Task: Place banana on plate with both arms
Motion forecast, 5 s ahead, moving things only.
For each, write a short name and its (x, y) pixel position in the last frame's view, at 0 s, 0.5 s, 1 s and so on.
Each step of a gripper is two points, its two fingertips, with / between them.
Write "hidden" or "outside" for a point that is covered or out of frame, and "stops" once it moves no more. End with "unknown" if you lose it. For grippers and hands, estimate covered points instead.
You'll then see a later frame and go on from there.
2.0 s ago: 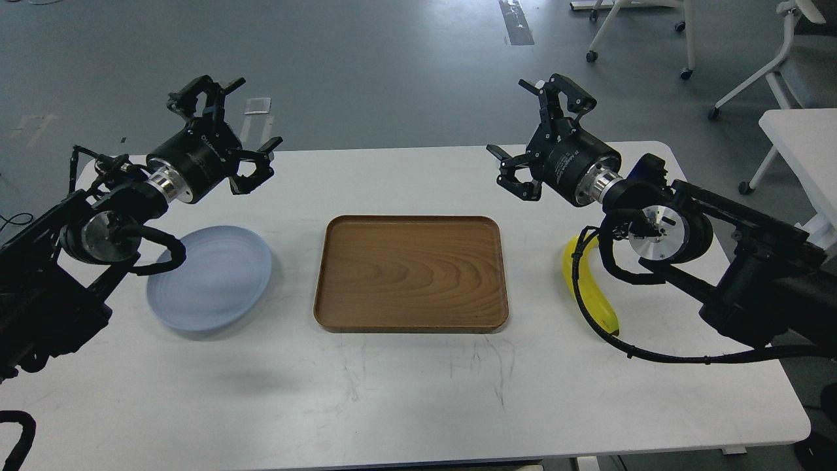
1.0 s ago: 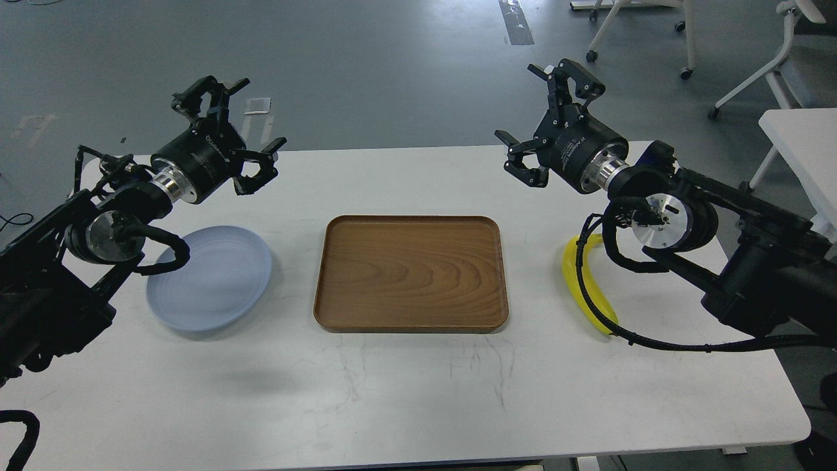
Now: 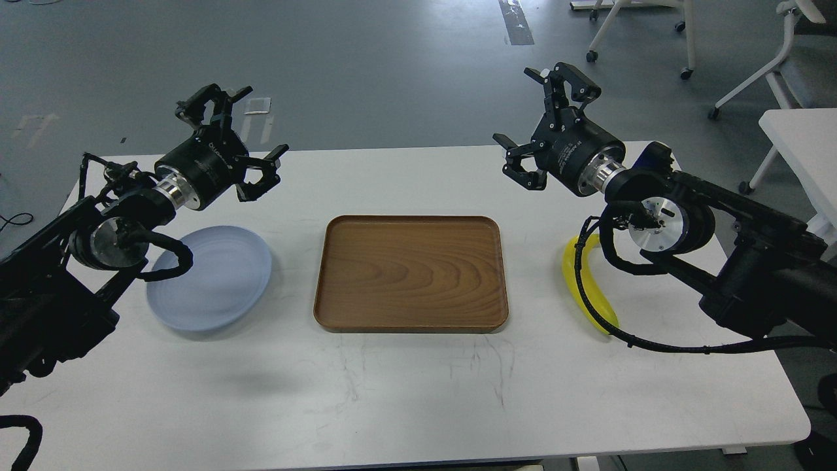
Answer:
light blue plate: (209, 279) (209, 279) (209, 279) (209, 279) (209, 279) (209, 279) (209, 279) (209, 279) (203, 281) (204, 282) (251, 270)
robot's left gripper: (244, 87)/(280, 139) (245, 87)/(281, 139) (244, 92)/(279, 144) (257, 71)/(253, 111) (200, 169)/(163, 177) (186, 241)/(147, 248) (171, 259)/(135, 264) (177, 268)/(142, 274) (159, 282)/(156, 283) (156, 274)/(156, 274) (194, 233)/(194, 233)
robot's right gripper: (532, 68)/(501, 128) (532, 69)/(501, 128) (532, 68)/(501, 127) (554, 68)/(524, 126) (573, 66)/(542, 124) (577, 65)/(546, 123) stops

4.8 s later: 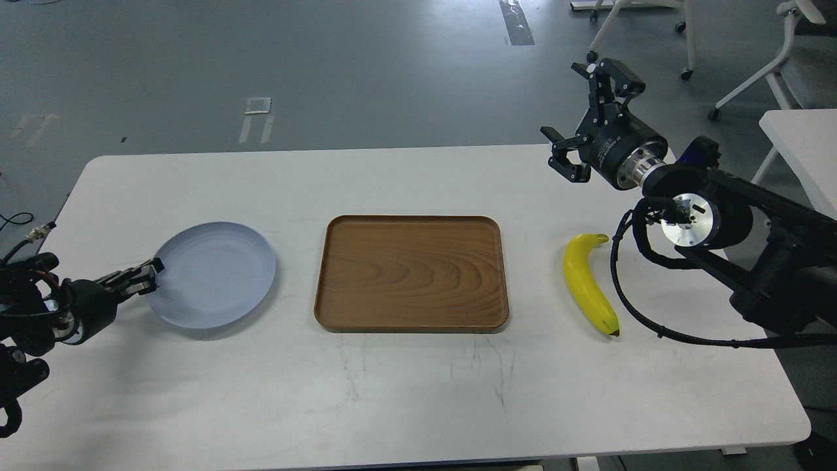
light blue plate: (211, 275) (316, 261) (400, 250) (414, 257) (415, 259) (416, 267) stops
robot's left gripper: (161, 264)/(161, 264) (266, 196)/(266, 196) (362, 222)/(362, 222) (374, 225)/(374, 225) (376, 230)/(375, 230) (383, 217)/(347, 216) (325, 4)/(328, 60) (280, 56)/(311, 113) (263, 62)/(298, 118) (244, 62)/(281, 116) (251, 78)/(287, 131)
robot's right gripper: (580, 63)/(549, 121) (588, 57)/(555, 116) (612, 50)/(577, 109) (614, 45)/(579, 104) (615, 45)/(579, 104) (613, 44)/(578, 103) (600, 18)/(567, 82) (546, 36)/(520, 98) (544, 39)/(518, 100) (620, 81)/(639, 118) (645, 214)/(683, 227)

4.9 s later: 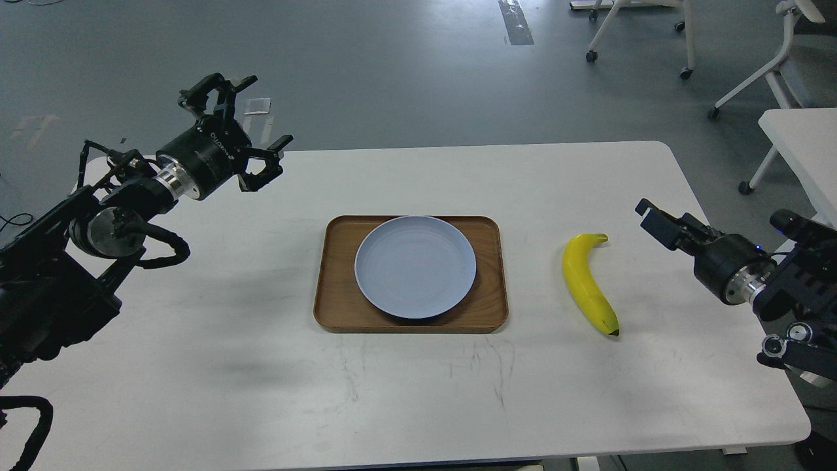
yellow banana: (586, 285) (586, 285) (586, 285) (585, 277) (540, 246) (460, 238) (424, 252) (410, 259) (402, 270) stops
robot's left gripper: (249, 75)/(285, 129) (251, 84)/(286, 137) (254, 90)/(288, 143) (245, 91)/(279, 144) (243, 92)/(277, 145) (242, 92)/(277, 144) (231, 89)/(266, 142) (219, 83)/(255, 137) (232, 84)/(269, 138) (251, 93)/(288, 145) (244, 105)/(282, 155)
robot's right gripper: (642, 192)/(679, 206) (598, 239)/(633, 249) (572, 247)/(608, 251) (573, 265)/(591, 265) (558, 214)/(568, 214) (426, 238)/(435, 234) (414, 248)/(431, 240) (380, 242)/(420, 227) (456, 90)/(489, 113) (513, 54)/(494, 114) (525, 64)/(503, 123)

